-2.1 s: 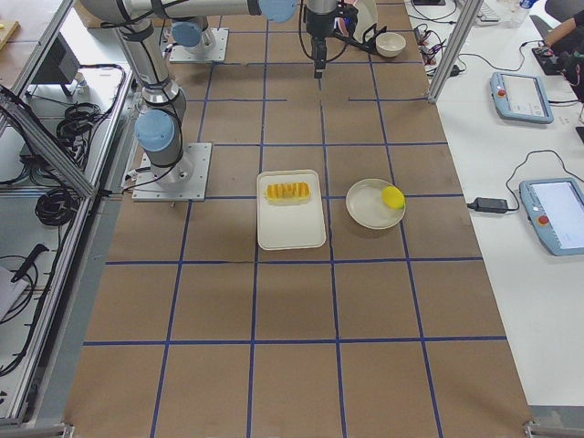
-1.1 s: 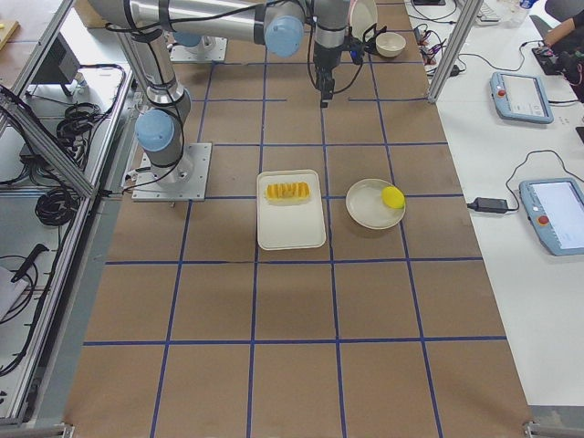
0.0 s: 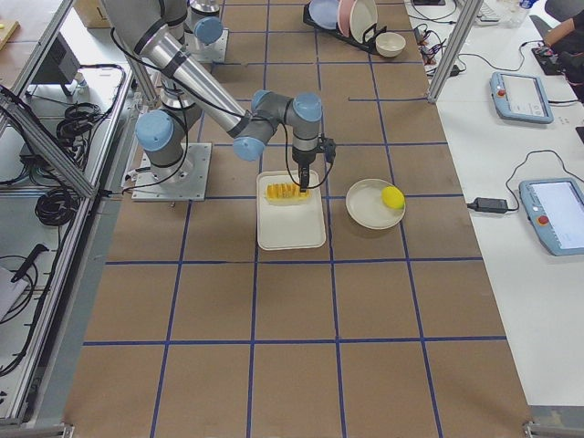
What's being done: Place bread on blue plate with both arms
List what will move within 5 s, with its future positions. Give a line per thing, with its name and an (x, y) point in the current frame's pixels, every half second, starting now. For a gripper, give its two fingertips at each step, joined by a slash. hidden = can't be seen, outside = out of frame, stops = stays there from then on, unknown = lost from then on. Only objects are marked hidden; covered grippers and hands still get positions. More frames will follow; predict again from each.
yellow ridged bread: (287, 191) (287, 190) (286, 189) (286, 185) (286, 167) (291, 141) (299, 109) (307, 77) (310, 62) (309, 62) (315, 69)
blue plate: (326, 12) (326, 12) (326, 12) (326, 12) (326, 11) (322, 13) (314, 16) (307, 19) (309, 40) (319, 75) (321, 83)
black robot gripper: (304, 193)/(304, 186) (300, 192)/(300, 185) (297, 191)/(296, 185) (294, 186)/(293, 180) (295, 168)/(294, 162) (299, 143)/(298, 136) (307, 111)/(306, 105) (314, 80)/(314, 73) (317, 65)/(317, 59) (316, 66)/(316, 59) (322, 72)/(321, 66)

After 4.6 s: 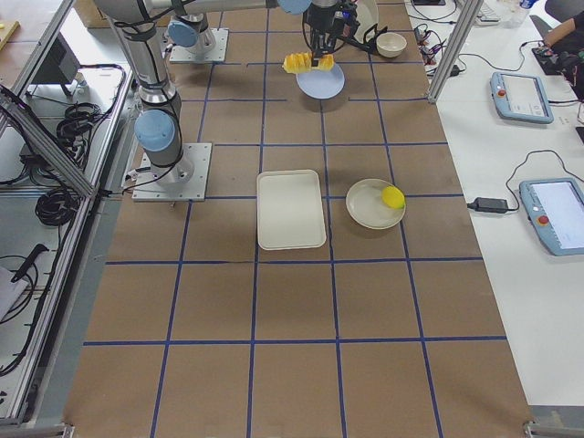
yellow ridged bread: (308, 62) (316, 70) (323, 78) (331, 86) (330, 88) stops
blue plate: (320, 79) (321, 84) (323, 88) stops
black robot gripper: (316, 66)/(316, 59) (323, 73)/(322, 67) (330, 81)/(328, 74) (336, 88)/(335, 82) (336, 90)/(334, 84) (335, 92)/(333, 86) (338, 89)/(336, 83) (345, 81)/(343, 75) (353, 73)/(351, 67) (338, 75)/(337, 70) (314, 83)/(314, 77)

